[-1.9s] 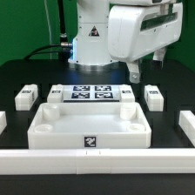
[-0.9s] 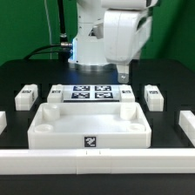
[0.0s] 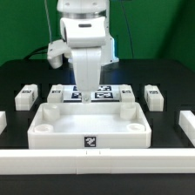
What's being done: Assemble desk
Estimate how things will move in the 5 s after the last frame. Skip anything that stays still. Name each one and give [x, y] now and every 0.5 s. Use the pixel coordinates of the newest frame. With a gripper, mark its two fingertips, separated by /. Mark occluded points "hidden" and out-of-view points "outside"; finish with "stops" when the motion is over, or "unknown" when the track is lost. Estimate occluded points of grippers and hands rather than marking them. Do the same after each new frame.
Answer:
white square desk top: [90, 125] [90, 125] [91, 126] [95, 127] [116, 131] [135, 135] stops
gripper: [87, 99]/[84, 85] [86, 116]/[85, 103] [84, 110]/[84, 109] [84, 110]/[84, 109] [109, 116]/[108, 115] [124, 119]/[123, 118] [124, 125]/[121, 113] [124, 127]/[121, 111] [129, 110]/[133, 97] [135, 103]/[152, 92] [153, 96]/[181, 90]

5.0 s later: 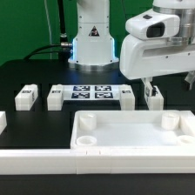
white desk leg: [154, 98] [154, 98] [154, 98] [154, 98] [154, 98] [154, 98] [154, 98] [157, 69] [164, 78] [170, 68] [175, 62]
gripper: [153, 96]/[181, 90] [148, 95]/[178, 91] [151, 93]/[180, 89] [145, 96]/[174, 96] [144, 103]/[172, 102] [148, 103]/[167, 103] [151, 103]/[164, 103] [152, 68]/[166, 66] [162, 74]/[177, 71] [169, 62]/[184, 60] [172, 30]/[189, 29]

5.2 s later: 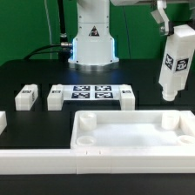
white desk leg: [177, 62] [187, 65] [187, 78] [188, 93] [187, 99] [190, 104] [191, 111] stops
gripper: [171, 35]/[188, 33] [177, 29]/[193, 29] [184, 41]/outside [178, 59]/[193, 59] [182, 66]/outside [185, 68]/outside [186, 78]/outside [188, 79]/outside [178, 80]/outside [180, 75]/outside [180, 81]/outside

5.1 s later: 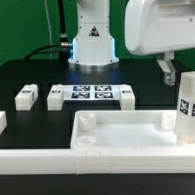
gripper: [179, 82]/outside [180, 89]/outside [186, 87]/outside [185, 86]/outside [185, 85]/outside outside [182, 87]/outside [175, 89]/outside [181, 92]/outside [183, 91]/outside [186, 91]/outside

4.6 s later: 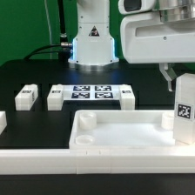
white desk leg: [188, 113] [190, 113] [190, 113] [190, 113] [190, 113] [189, 114] [191, 114] stops
gripper: [181, 91]/outside [188, 91]/outside [184, 90]/outside [177, 91]/outside [173, 93]/outside [182, 92]/outside [188, 92]/outside [193, 91]/outside [181, 94]/outside [168, 97]/outside [179, 96]/outside

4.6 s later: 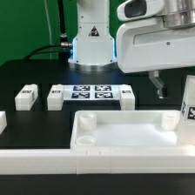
white square desk top: [135, 135] [135, 134] [135, 134] [135, 134] [134, 135] [134, 135] [132, 133] [128, 130] [126, 129] [131, 132] [131, 132]
white desk leg: [193, 114] [192, 114] [192, 114] [191, 114] [189, 114] [189, 114] [185, 114] [180, 114] [178, 113] [184, 110] [184, 110]
gripper: [169, 97]/outside [179, 96]/outside [181, 94]/[193, 97] outside [187, 91]/outside [176, 93]/outside [171, 93]/outside [173, 92]/outside [170, 91]/[192, 93] [173, 61]/outside [173, 61]/outside

